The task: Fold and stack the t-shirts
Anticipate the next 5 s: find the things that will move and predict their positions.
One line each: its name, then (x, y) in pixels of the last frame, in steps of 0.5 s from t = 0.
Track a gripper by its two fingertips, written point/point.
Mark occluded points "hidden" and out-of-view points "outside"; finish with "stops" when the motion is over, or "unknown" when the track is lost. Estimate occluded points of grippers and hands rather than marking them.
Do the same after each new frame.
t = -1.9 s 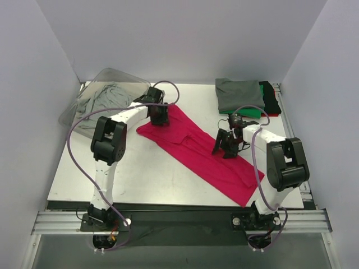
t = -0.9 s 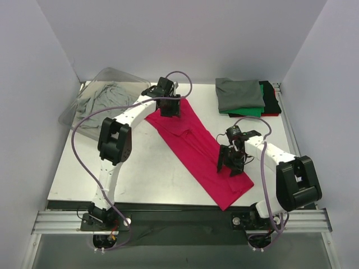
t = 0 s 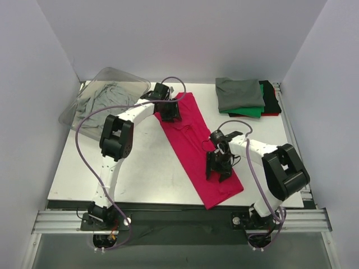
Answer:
crimson t-shirt: (197, 150) (189, 145) (183, 141) (183, 141) (183, 141) (183, 141) (183, 141) (183, 141) (183, 142) (182, 143) (181, 147)
robot's left gripper: (174, 122)/(181, 120) (177, 111)/(184, 110) (177, 105)/(186, 104) (166, 112)/(177, 113) (152, 176)/(163, 177) (153, 188)/(163, 188) (161, 190)/(169, 190) (165, 192)/(165, 192) (163, 192)/(163, 192) (160, 192)/(160, 192) (158, 194)/(158, 194)
robot's right gripper: (207, 179)/(219, 181) (184, 175)/(196, 177) (177, 171)/(190, 172) (195, 184)/(206, 185) (201, 190)/(208, 190) (201, 190)/(206, 190) (201, 190)/(206, 190) (201, 191)/(204, 191) (202, 191)/(204, 191) (203, 192)/(205, 192) (203, 195)/(206, 195)

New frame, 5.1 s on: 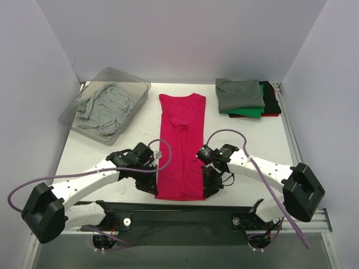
crimson t-shirt: (181, 147) (182, 139) (183, 134) (183, 131) (183, 127) (183, 126) (183, 126) (183, 126) (185, 130) (187, 148) (187, 153)
robot's left gripper: (157, 194)/(157, 194) (160, 177)/(160, 177) (162, 159)/(162, 159) (164, 136)/(164, 136) (165, 127)/(165, 127) (155, 134)/(164, 130) (157, 146)/(165, 144) (159, 154)/(165, 153) (162, 156)/(162, 156) (161, 176)/(161, 176) (156, 175)/(163, 176)
robot's right gripper: (204, 196)/(207, 196) (207, 177)/(209, 178) (205, 152)/(207, 152) (204, 135)/(206, 135) (202, 127)/(204, 127) (199, 125)/(209, 128) (202, 146)/(210, 147) (203, 151)/(207, 152) (203, 158)/(205, 158) (207, 178)/(209, 178) (203, 172)/(214, 173)

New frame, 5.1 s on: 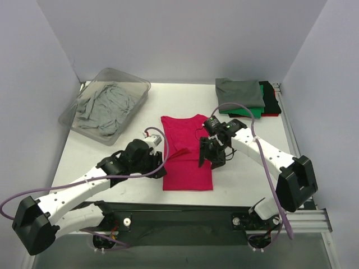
robot's left gripper: (161, 171)/(166, 173) (178, 176)/(183, 179) (177, 182)/(181, 185) (178, 182)/(182, 184) (177, 182)/(181, 184) (169, 170)/(175, 172) (177, 169)/(182, 170) (175, 163)/(180, 164) (170, 155)/(175, 155) (165, 147)/(170, 147) (161, 142)/(167, 141)
robot's right gripper: (200, 166)/(211, 168) (190, 163)/(201, 165) (185, 160)/(195, 163) (187, 144)/(197, 147) (189, 126)/(199, 130) (204, 151)/(215, 154) (206, 179)/(214, 181) (206, 182)/(212, 183) (206, 184)/(212, 185) stops

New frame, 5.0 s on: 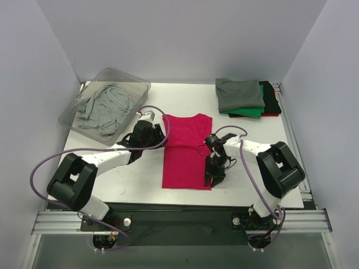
crimson t-shirt: (187, 152) (187, 152) (188, 154) (188, 155) (188, 156) (187, 158) (186, 161) (187, 161) (188, 157) (188, 154) (188, 151)
robot's left gripper: (161, 141)/(167, 140) (159, 162)/(166, 163) (155, 185)/(161, 187) (162, 184)/(168, 185) (160, 185)/(166, 186) (163, 187)/(163, 187) (159, 193)/(159, 193) (160, 189)/(160, 189) (159, 167)/(159, 167) (160, 151)/(160, 151) (160, 144)/(160, 144)
robot's right gripper: (205, 185)/(212, 186) (206, 185)/(212, 186) (205, 188)/(211, 189) (205, 189)/(210, 190) (205, 189)/(210, 191) (206, 190)/(210, 191) (209, 193)/(211, 193) (214, 190)/(216, 191) (217, 168)/(219, 168) (213, 148)/(215, 148) (209, 135)/(211, 136)

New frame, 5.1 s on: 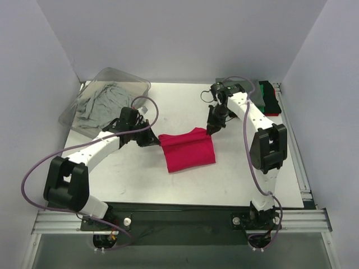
crimson t-shirt: (188, 150) (187, 147) (188, 144) (188, 144) (188, 144) (188, 144) (187, 144) (187, 144) (194, 136) (204, 127) (210, 119)
robot's left gripper: (160, 143)/(160, 143) (158, 137)/(158, 137) (152, 130)/(161, 126) (154, 144)/(164, 140) (158, 143)/(167, 138) (163, 143)/(166, 141) (165, 143)/(165, 143) (166, 144)/(171, 142) (163, 143)/(169, 140) (159, 152)/(166, 149) (158, 155)/(164, 152)
robot's right gripper: (208, 134)/(210, 135) (206, 131)/(207, 131) (200, 118)/(212, 122) (206, 132)/(219, 136) (206, 132)/(217, 137) (203, 133)/(214, 139) (194, 136)/(203, 140) (195, 140)/(197, 141) (201, 133)/(204, 134) (213, 120)/(216, 120) (220, 112)/(222, 112)

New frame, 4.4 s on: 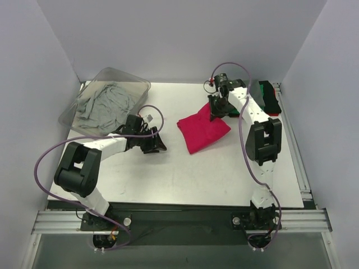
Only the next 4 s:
crimson t-shirt: (203, 128) (210, 120) (219, 108) (227, 98) (231, 94) (234, 90) (236, 95) stops
robot's left gripper: (159, 151)/(166, 149) (158, 154)/(165, 151) (156, 160)/(163, 157) (156, 161)/(162, 158) (155, 165)/(162, 163) (155, 164)/(162, 162) (155, 164)/(162, 162) (154, 161)/(162, 159) (145, 146)/(153, 145)
robot's right gripper: (211, 121)/(214, 121) (219, 113)/(222, 113) (224, 97)/(226, 96) (234, 85)/(237, 86) (238, 80)/(240, 81) (244, 79)/(247, 80) (249, 76)/(259, 78) (237, 80)/(258, 81) (225, 101)/(248, 102)

